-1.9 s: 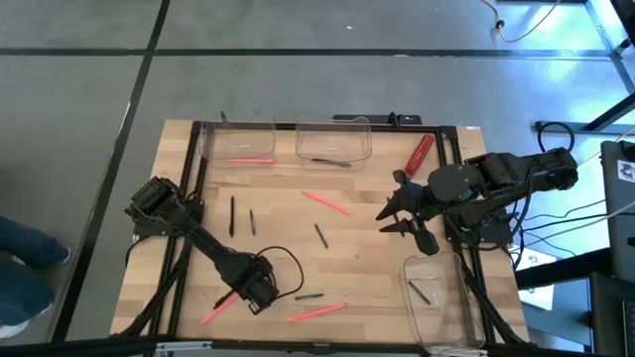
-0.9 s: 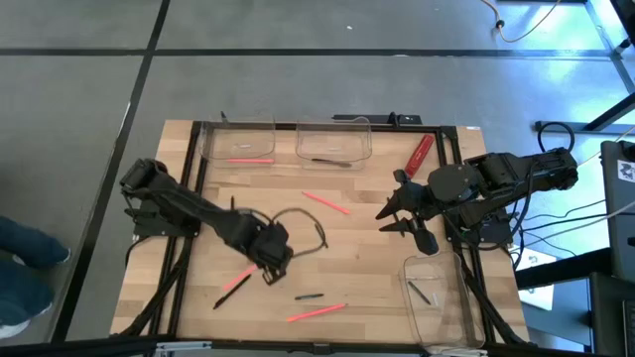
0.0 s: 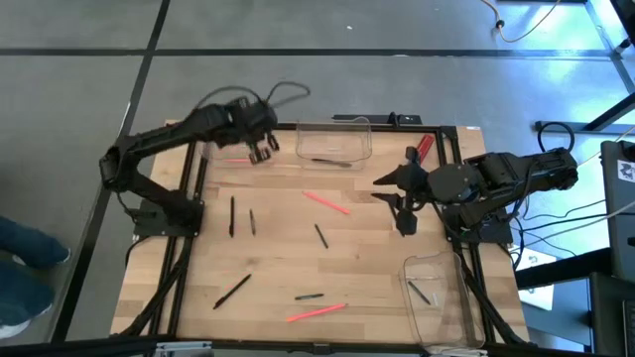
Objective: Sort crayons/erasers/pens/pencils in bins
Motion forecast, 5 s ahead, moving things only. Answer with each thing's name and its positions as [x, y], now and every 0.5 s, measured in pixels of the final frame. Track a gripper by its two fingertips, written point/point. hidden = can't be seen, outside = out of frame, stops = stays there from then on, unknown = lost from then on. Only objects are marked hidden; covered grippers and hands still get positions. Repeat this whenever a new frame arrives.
pink pen: [243, 152] [241, 142] [239, 132] [243, 138] [245, 142] [245, 148] stops
robot's left gripper: [260, 127]/[260, 128] [260, 123]/[260, 124] [259, 128]/[260, 129] [263, 137]/[263, 138] [263, 138]/[263, 140] [260, 134]/[262, 138] [259, 140]/[262, 144] [251, 177]/[256, 180] [237, 209]/[243, 210] stops
robot's right gripper: [372, 194]/[373, 184] [371, 188]/[374, 177] [373, 177]/[377, 167] [373, 177]/[377, 167] [372, 176]/[376, 166] [372, 176]/[376, 166] [373, 187]/[375, 176] [364, 202]/[365, 192] [360, 209]/[360, 199] [345, 216]/[347, 207] [335, 232]/[339, 225]

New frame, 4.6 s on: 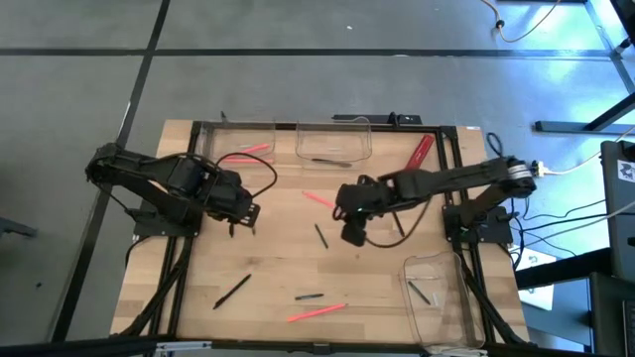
robot's left gripper: [235, 216]/[241, 217] [236, 213]/[242, 215] [238, 213]/[243, 216] [238, 213]/[243, 216] [239, 213]/[243, 216] [239, 213]/[243, 217] [239, 213]/[243, 216] [239, 212]/[244, 216] [239, 212]/[244, 216] [249, 213]/[253, 217] [273, 215]/[275, 220]
robot's right gripper: [341, 219]/[344, 211] [332, 237]/[337, 230] [320, 242]/[324, 236] [319, 240]/[324, 235] [321, 241]/[326, 235] [325, 237]/[327, 234] [326, 238]/[327, 236] [324, 237]/[325, 236] [326, 233]/[327, 231] [336, 225]/[336, 223] [371, 231]/[372, 229]

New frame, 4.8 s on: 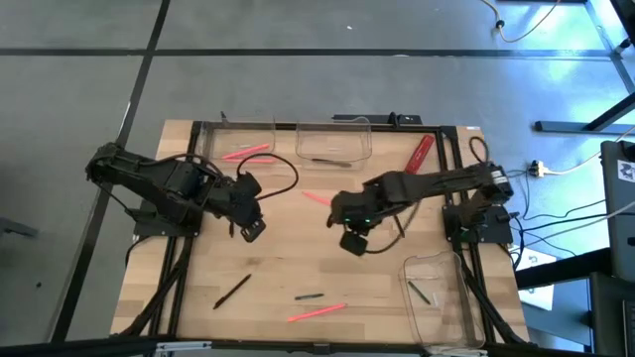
robot's left gripper: [260, 212]/[263, 217] [288, 215]/[288, 221] [305, 225]/[304, 232] [310, 230]/[308, 237] [311, 229]/[309, 236] [311, 229]/[309, 236] [311, 229]/[309, 236] [306, 222]/[305, 228] [251, 206]/[255, 210] [233, 211]/[239, 214] [231, 225]/[236, 227]
robot's right gripper: [353, 227]/[354, 226] [395, 247]/[396, 246] [416, 277]/[417, 276] [434, 291]/[436, 290] [424, 304]/[426, 303] [422, 303]/[424, 302] [421, 303]/[425, 301] [419, 307]/[428, 304] [398, 280]/[404, 277] [386, 245]/[389, 238] [375, 235]/[375, 224]

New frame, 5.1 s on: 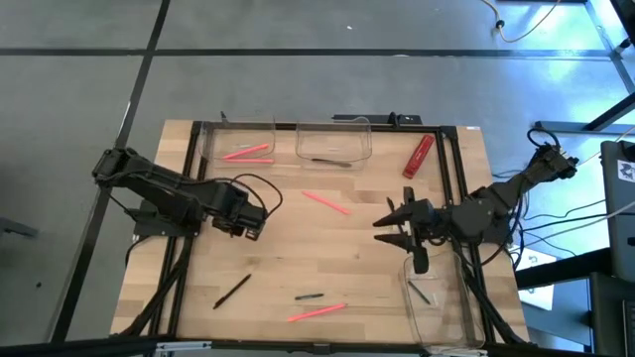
black pen: [232, 216] hidden hidden hidden hidden hidden [262, 178] [299, 141] [330, 128] [329, 140] [329, 151]
robot's left gripper: [231, 228]/[236, 230] [228, 232]/[233, 233] [228, 230]/[233, 231] [230, 230]/[234, 231] [232, 230]/[232, 230] [231, 226]/[231, 227] [254, 200]/[255, 200] [287, 146]/[287, 147] [318, 139]/[318, 139] [316, 148]/[316, 149] [315, 149]/[316, 152]
robot's right gripper: [374, 236]/[373, 225] [371, 221]/[370, 210] [373, 206]/[372, 195] [371, 200]/[371, 189] [370, 195]/[370, 184] [375, 206]/[374, 195] [379, 208]/[378, 197] [377, 194]/[379, 183] [377, 188]/[380, 178] [383, 166]/[389, 157] [385, 163]/[391, 155]

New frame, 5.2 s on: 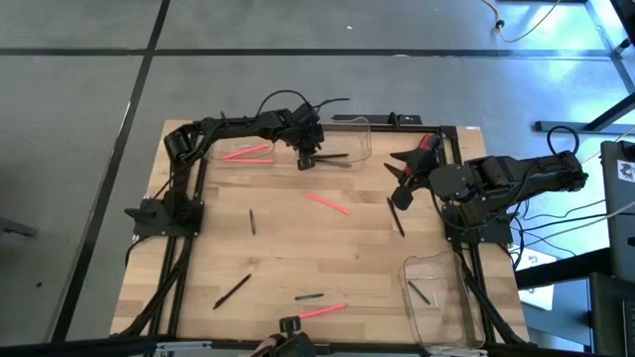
robot's left gripper: [315, 148]/[316, 153] [307, 147]/[309, 151] [274, 171]/[278, 174] [255, 215]/[260, 217] [250, 228]/[255, 230] [255, 225]/[260, 228] [283, 222]/[286, 227] stops
robot's right gripper: [385, 163]/[391, 155] [385, 164]/[390, 155] [380, 182]/[384, 172] [389, 204]/[391, 195] [389, 200]/[394, 194] [389, 197]/[396, 192] [394, 205]/[400, 200] [390, 207]/[396, 203] [387, 207]/[393, 203] [389, 206]/[392, 204] [386, 204]/[388, 203]

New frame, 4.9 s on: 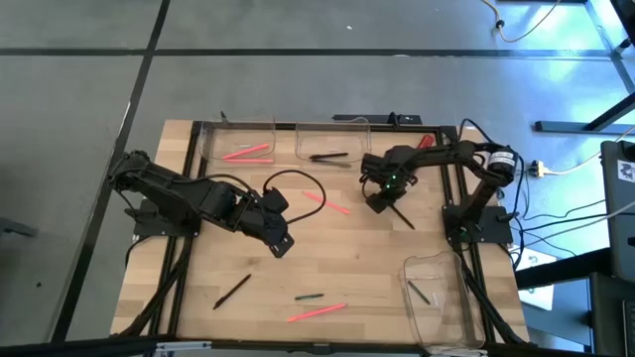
black pen: [399, 213] [382, 201] [354, 163] [336, 150] [331, 155] stops
robot's left gripper: [282, 223]/[286, 227] [282, 223]/[286, 227] [283, 219]/[287, 223] [286, 190]/[290, 194] [285, 190]/[289, 194] [284, 190]/[288, 194] [253, 199]/[259, 201] [243, 224]/[249, 225] [248, 227]/[253, 227] stops
robot's right gripper: [388, 205]/[390, 204] [371, 193]/[373, 191] [336, 148]/[338, 145] [326, 141]/[327, 138] [323, 151]/[324, 148] [323, 154]/[325, 146] [321, 150]/[322, 141] [328, 171]/[324, 159] [341, 198]/[333, 186] [345, 209]/[337, 197] [345, 209]/[337, 197]

